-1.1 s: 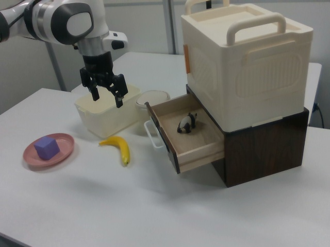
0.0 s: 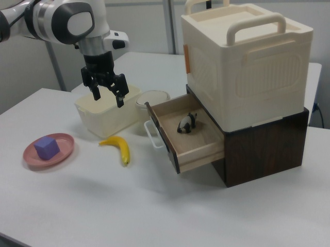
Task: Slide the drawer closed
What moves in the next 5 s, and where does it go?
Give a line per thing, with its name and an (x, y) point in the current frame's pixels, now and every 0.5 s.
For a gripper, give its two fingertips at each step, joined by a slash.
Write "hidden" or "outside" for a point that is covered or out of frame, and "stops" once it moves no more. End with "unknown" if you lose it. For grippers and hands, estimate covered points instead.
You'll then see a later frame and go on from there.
wooden drawer with white handle: (189, 131) (189, 131) (189, 131) (189, 131) (189, 131) (200, 128) (212, 124) (220, 122) (227, 121) (232, 119) (232, 119)
toy panda: (187, 123) (187, 123) (187, 123) (187, 123) (187, 123) (197, 120) (207, 118) hidden hidden hidden hidden
gripper: (120, 106)/(99, 100) (120, 106)/(100, 100) (114, 108)/(107, 105) (110, 110)/(109, 109) (115, 129)/(115, 128) (147, 136)/(147, 136) (166, 130)/(166, 130) (194, 128)/(194, 128) (189, 129)/(188, 129) (132, 110)/(124, 108) (117, 98)/(94, 93)

